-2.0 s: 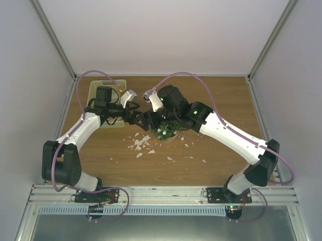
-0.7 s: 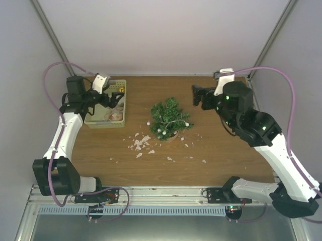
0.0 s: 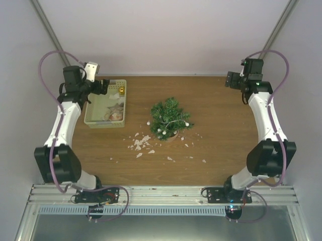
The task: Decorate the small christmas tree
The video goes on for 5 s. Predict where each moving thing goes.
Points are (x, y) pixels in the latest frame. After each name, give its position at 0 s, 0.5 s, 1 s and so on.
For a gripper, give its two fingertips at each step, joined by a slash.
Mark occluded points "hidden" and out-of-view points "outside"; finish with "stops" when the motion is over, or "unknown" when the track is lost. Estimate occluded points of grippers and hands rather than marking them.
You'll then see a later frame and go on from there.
snowman ornament with brown hat: (115, 115) (115, 115) (115, 115) (115, 115) (115, 115) (115, 115) (115, 115) (115, 116) (115, 116) (116, 116) (110, 108)
gold bauble: (121, 90) (121, 90) (121, 90) (121, 90) (121, 90) (121, 90) (121, 90) (123, 91) (123, 91) (124, 91) (116, 83)
robot's left gripper: (90, 76)/(108, 81) (100, 86)/(116, 92) (98, 97)/(113, 106) (100, 106)/(113, 116) (108, 114)/(114, 118) (106, 113)/(114, 119) (106, 113)/(115, 119) (108, 116)/(117, 122) (112, 119)/(114, 120) (113, 119)/(113, 119) (105, 99)/(106, 99)
robot's right gripper: (229, 78)/(249, 81) (223, 73)/(243, 75) (222, 77)/(241, 78) (218, 83)/(237, 83) (218, 83)/(237, 84) (217, 85)/(235, 85) stops

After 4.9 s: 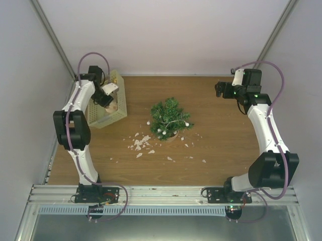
snowman ornament with brown hat: (111, 106) (109, 111) (109, 112) (103, 112) stops
pale green plastic basket: (107, 100) (118, 99) (120, 99) (114, 101) stops
gold bauble: (115, 81) (120, 87) (119, 87) (115, 88) hidden (114, 88) stops
robot's left gripper: (108, 105)/(109, 105) (103, 101)/(104, 102) (105, 105)/(110, 109) (92, 99)/(98, 104) (95, 96)/(102, 102) (100, 105)/(108, 114) (94, 105)/(99, 113) (94, 107)/(100, 115) (95, 110)/(100, 117) stops
robot's right gripper: (216, 86)/(234, 87) (215, 86)/(234, 87) (215, 86)/(234, 87) (215, 88)/(234, 88) (214, 88)/(233, 89) (213, 90)/(232, 90) stops

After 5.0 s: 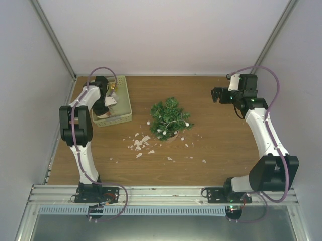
snowman ornament with brown hat: (103, 112) (103, 112) (103, 111) (104, 111) hidden hidden hidden hidden hidden (111, 80) (113, 79)
robot's left gripper: (97, 111)/(100, 115) (99, 114)/(99, 114) (98, 107)/(98, 107) (98, 107)/(104, 115) (103, 115)/(108, 123) (104, 117)/(106, 120) (105, 115)/(105, 115) (104, 104)/(104, 104) (102, 96)/(102, 96) (104, 87)/(104, 87) (109, 83)/(109, 83)
robot's right gripper: (212, 92)/(230, 92) (212, 93)/(230, 93) (209, 93)/(227, 93) (209, 93)/(227, 93) (208, 94)/(226, 93) (207, 94)/(225, 93) stops

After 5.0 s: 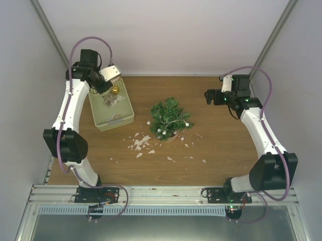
snowman ornament with brown hat: (113, 79) (122, 74) (140, 69) (152, 58) (158, 55) (163, 58) (167, 61) (169, 59) (169, 56) (173, 55) (183, 62)
robot's left gripper: (108, 83)/(108, 83) (117, 79)/(117, 79) (133, 80)/(133, 81) (143, 63)/(143, 63) (154, 66)/(154, 66) (160, 70)/(160, 70) (162, 72)/(162, 72) (165, 70)/(165, 70) (165, 70)/(165, 72) (153, 71)/(160, 81) (127, 60)/(138, 69)
robot's right gripper: (205, 94)/(223, 93) (204, 92)/(222, 91) (198, 76)/(212, 77) (188, 67)/(195, 70) (174, 63)/(179, 66) (168, 61)/(172, 66) (167, 61)/(170, 64) (168, 60)/(169, 61) (167, 59)/(168, 60) (171, 56)/(172, 56) (181, 65)/(182, 65)

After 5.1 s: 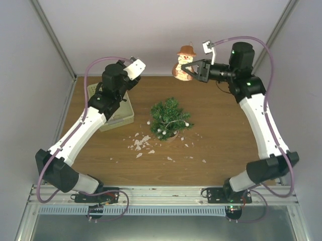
snowman ornament with brown hat: (184, 64) (183, 100) (179, 127) (174, 128) (175, 134) (175, 137) (177, 138) (181, 134) (181, 135) (181, 133) (182, 129)
robot's left gripper: (125, 60)/(137, 69) (123, 59)/(135, 68) (125, 61)/(137, 71) (126, 61)/(137, 71) (126, 62)/(137, 71) (126, 62)/(138, 72) (127, 63)/(138, 73) (127, 63)/(138, 73) (128, 64)/(139, 73) (128, 64)/(139, 73) (126, 62)/(141, 75)
robot's right gripper: (182, 67)/(183, 66) (186, 111)/(187, 110) (177, 133)/(177, 132) (173, 132)/(173, 131) (173, 137)/(174, 137) (174, 140)/(175, 140) (176, 142)/(176, 142) (179, 137)/(180, 137) (180, 138)/(180, 138) (180, 140)/(181, 139) (180, 133)/(181, 133)

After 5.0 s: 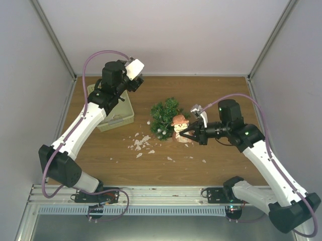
snowman ornament with brown hat: (182, 129) (181, 133) (182, 134) (183, 136) (181, 138) (181, 137) (180, 136) stops
robot's left gripper: (126, 62)/(141, 75) (125, 62)/(142, 76) (125, 62)/(142, 76) (126, 62)/(142, 76) (126, 62)/(143, 77) (129, 66)/(145, 80) (129, 66)/(145, 81) (130, 66)/(145, 81) (115, 74)/(131, 87) (111, 95)/(123, 105) (112, 105)/(121, 112)
robot's right gripper: (180, 133)/(181, 133) (180, 137)/(180, 136) (181, 139)/(182, 139) (182, 139)/(182, 139) (181, 141)/(181, 141) (178, 142)/(183, 139) (180, 143)/(186, 139) (187, 136)/(198, 133) (203, 113)/(222, 111) (212, 97)/(234, 96) (210, 101)/(232, 100)

